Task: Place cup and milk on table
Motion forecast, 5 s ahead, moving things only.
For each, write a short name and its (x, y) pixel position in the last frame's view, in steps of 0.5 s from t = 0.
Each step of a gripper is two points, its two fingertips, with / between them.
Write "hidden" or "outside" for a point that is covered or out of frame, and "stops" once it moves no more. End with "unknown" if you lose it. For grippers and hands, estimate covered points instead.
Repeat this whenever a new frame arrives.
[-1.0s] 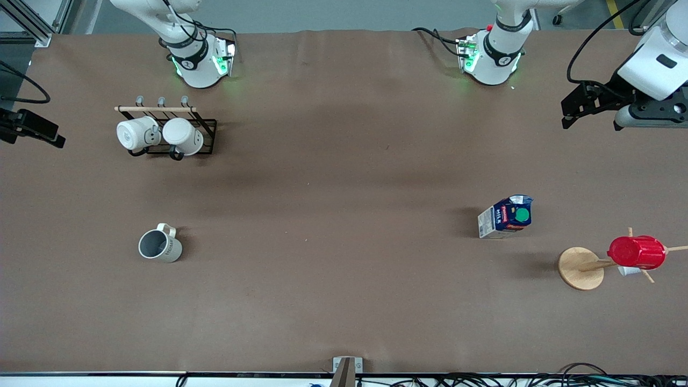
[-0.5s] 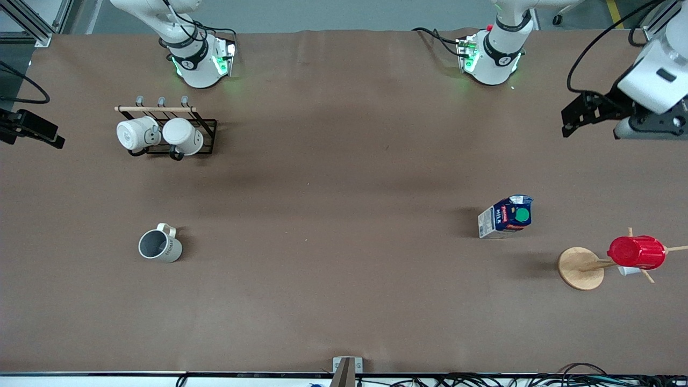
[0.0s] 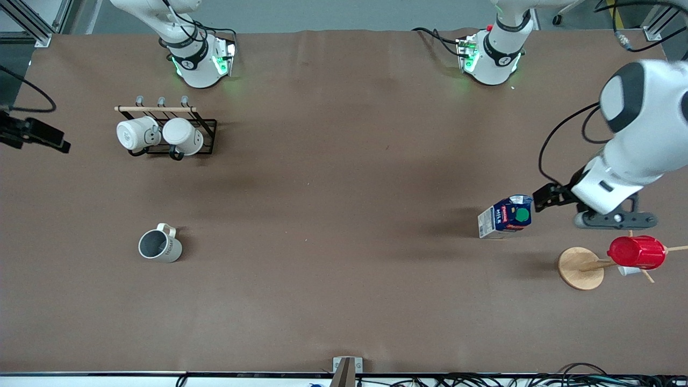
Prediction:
gray mug: (160, 244) (160, 244) (160, 244) (160, 244) (163, 243) (195, 232) (288, 212) (342, 203) stops
blue milk carton: (505, 217) (505, 217) (507, 218) (512, 222) (513, 218) (503, 213) (487, 208) (463, 204) (424, 206) (396, 204) (381, 201)
robot's left gripper: (538, 209)/(577, 210) (513, 209)/(547, 209) (507, 213)/(535, 213) (514, 218)/(529, 218) (519, 211)/(535, 212) (507, 207)/(524, 208) (490, 199)/(506, 200) (465, 193)/(481, 195) (420, 197)/(435, 197) (386, 194)/(401, 192) (372, 193)/(386, 191)
robot's right gripper: (25, 146)/(68, 150) (86, 213)/(120, 214) (116, 243)/(147, 240) (134, 248)/(156, 246) (145, 247)/(147, 247) (173, 239)/(174, 239) (273, 213)/(274, 213) (329, 204)/(330, 204) (332, 201)/(333, 201) (322, 200)/(339, 201) (233, 198)/(268, 205)

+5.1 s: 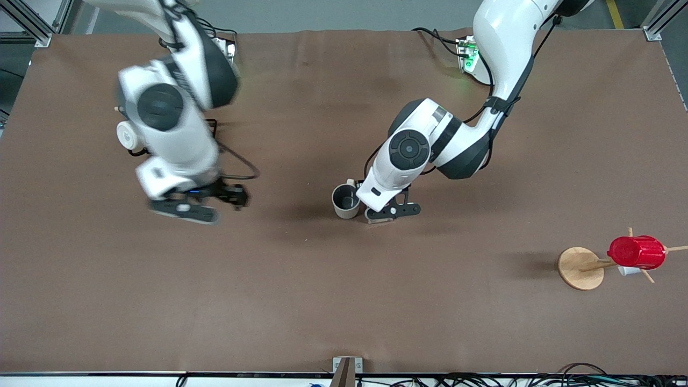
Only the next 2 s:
robot's left gripper: (370, 192)/(385, 190) (374, 204)/(408, 201) (478, 182)/(523, 181) (533, 141)/(582, 145) (544, 113)/(591, 117)
robot's right gripper: (201, 198)/(238, 206) (69, 177)/(111, 189) (13, 142)/(58, 148) (19, 143)/(62, 148) (19, 142)/(63, 147)

